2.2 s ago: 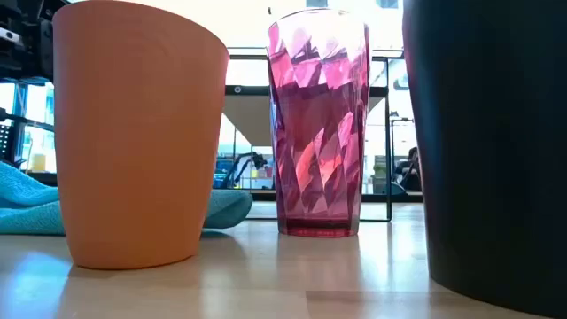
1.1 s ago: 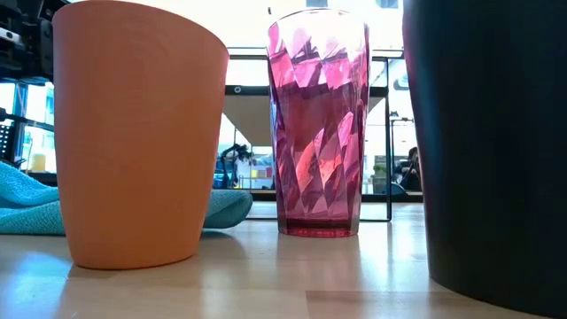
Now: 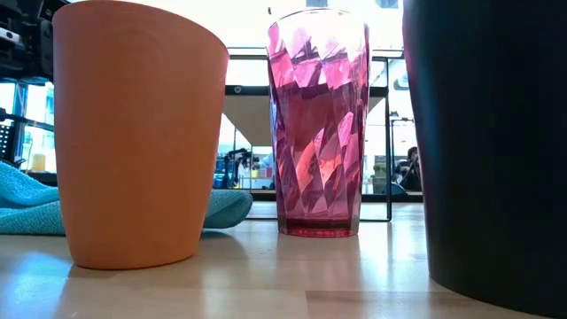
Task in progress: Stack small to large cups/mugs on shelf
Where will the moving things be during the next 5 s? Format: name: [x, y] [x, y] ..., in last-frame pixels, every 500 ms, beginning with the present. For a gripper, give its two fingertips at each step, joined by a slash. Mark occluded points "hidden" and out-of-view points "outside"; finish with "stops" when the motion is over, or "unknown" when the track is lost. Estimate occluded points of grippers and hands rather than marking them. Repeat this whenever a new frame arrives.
left gripper: [111, 58]/[111, 75] [110, 56]/[110, 74] [108, 39]/[108, 56] [105, 18]/[105, 35] [105, 33]/[105, 51] [103, 52]/[101, 70] [100, 75]/[93, 96] [98, 92]/[89, 114] [100, 102]/[89, 124] [102, 111]/[89, 133] [98, 113]/[85, 135]

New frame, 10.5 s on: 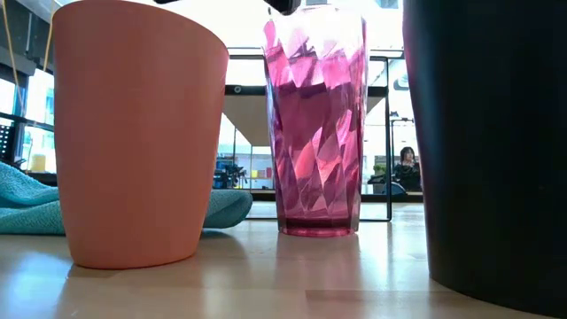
orange cup: [139, 132] [141, 132] [142, 132] [144, 132] [144, 132] [144, 132] [149, 130] [153, 126] [143, 107] [127, 71] [157, 43]
pink faceted tumbler: [316, 120] [310, 117] [303, 115] [298, 113] [299, 113] [300, 113] [296, 113] [299, 112] [306, 116] [322, 128] [322, 128]
right gripper: [159, 1]/[285, 12] [164, 7]/[285, 15] [169, 13]/[285, 19] [170, 16]/[281, 21] [158, 4]/[260, 14] [156, 12]/[243, 28] [142, 21]/[219, 41] [143, 28]/[205, 38] [135, 11]/[199, 27] outside outside

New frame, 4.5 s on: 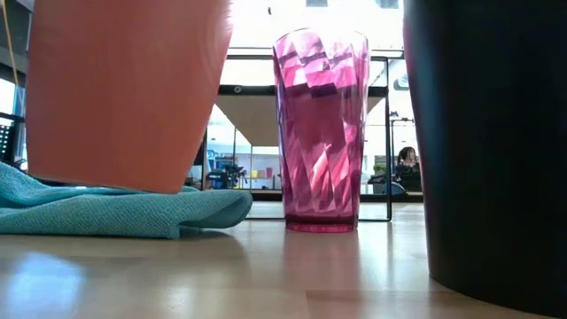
orange cup: [127, 71] [157, 43] [188, 15] [227, 6] [271, 11] [306, 23] [305, 56] [304, 62] hidden hidden hidden
left gripper: outside outside outside outside outside [1, 76]/[9, 102] [7, 62]/[24, 91] [12, 62]/[27, 92] [31, 67]/[41, 97] [50, 73]/[56, 101] [50, 69]/[57, 99]
right gripper: outside outside outside outside outside outside [299, 38]/[311, 37] [297, 43]/[312, 43] [301, 48]/[318, 47] [305, 53]/[324, 51] [302, 57]/[323, 56]

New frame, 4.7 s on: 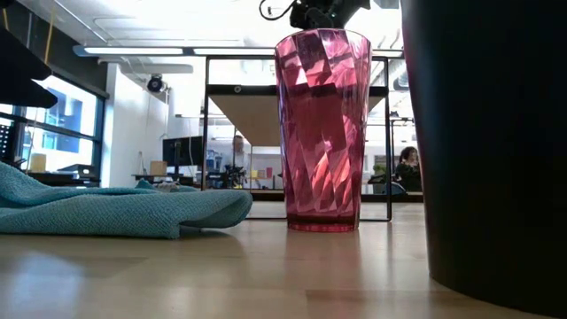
left gripper: [51, 73]/[57, 101] [50, 66]/[57, 97] [46, 67]/[52, 98] [44, 67]/[51, 98] [44, 67]/[51, 98] [44, 67]/[51, 98] [44, 67]/[51, 98] [44, 67]/[51, 99] [46, 69]/[53, 100] [48, 67]/[56, 97] [50, 60]/[57, 92]
right gripper: [305, 53]/[324, 51] [300, 60]/[322, 58] [301, 62]/[323, 60] [300, 66]/[323, 65] [299, 67]/[322, 66] [299, 67]/[322, 66] [299, 67]/[323, 65] [298, 67]/[326, 65] [303, 47]/[329, 47] [324, 21]/[347, 18] outside

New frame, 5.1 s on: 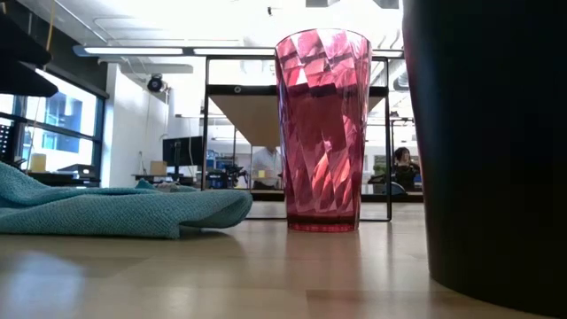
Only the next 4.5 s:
left gripper: [51, 58]/[58, 90] [53, 38]/[64, 67] [56, 17]/[70, 44] outside outside outside outside outside outside outside

